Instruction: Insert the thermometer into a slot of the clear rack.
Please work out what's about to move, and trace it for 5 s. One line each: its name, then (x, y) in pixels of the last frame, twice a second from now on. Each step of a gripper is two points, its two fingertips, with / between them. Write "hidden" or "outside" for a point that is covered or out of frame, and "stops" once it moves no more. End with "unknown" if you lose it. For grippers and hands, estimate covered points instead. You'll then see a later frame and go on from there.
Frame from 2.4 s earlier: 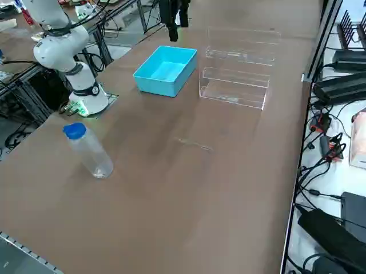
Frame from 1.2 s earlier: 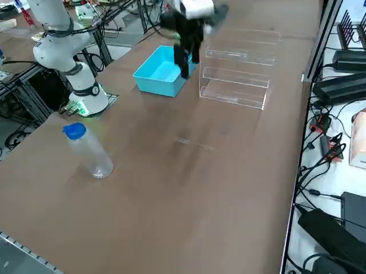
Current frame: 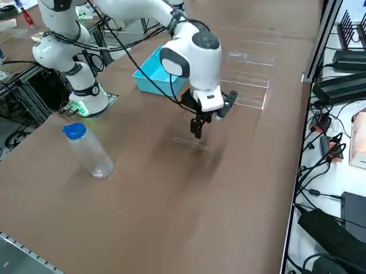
clear thermometer: (193, 144) (193, 144) (193, 144) (193, 144) (193, 145) (194, 145) (196, 141) (202, 126) (213, 101) (223, 76) (227, 72)
gripper: (198, 138)/(208, 122) (196, 147)/(206, 132) (193, 150)/(203, 136) (192, 152)/(200, 140) (193, 151)/(199, 142) (195, 149)/(197, 145) (197, 146)/(199, 143) (203, 130)/(205, 126) (217, 97)/(218, 93) (225, 79)/(227, 75) (229, 75)/(231, 71)

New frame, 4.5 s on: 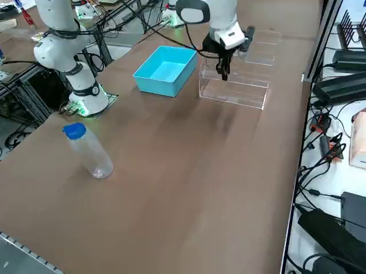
clear thermometer: (223, 76) (227, 72) (230, 70) (231, 70) (233, 70) (234, 72) (234, 74) (234, 76) stops
gripper: (225, 79)/(227, 75) (229, 75)/(231, 71) (234, 73)/(236, 69) (235, 72)/(237, 69) (235, 74)/(237, 71) (235, 76)/(237, 72) (235, 76)/(237, 73) (235, 78)/(238, 72) (233, 79)/(241, 65) (224, 73)/(234, 59) (203, 60)/(214, 46)

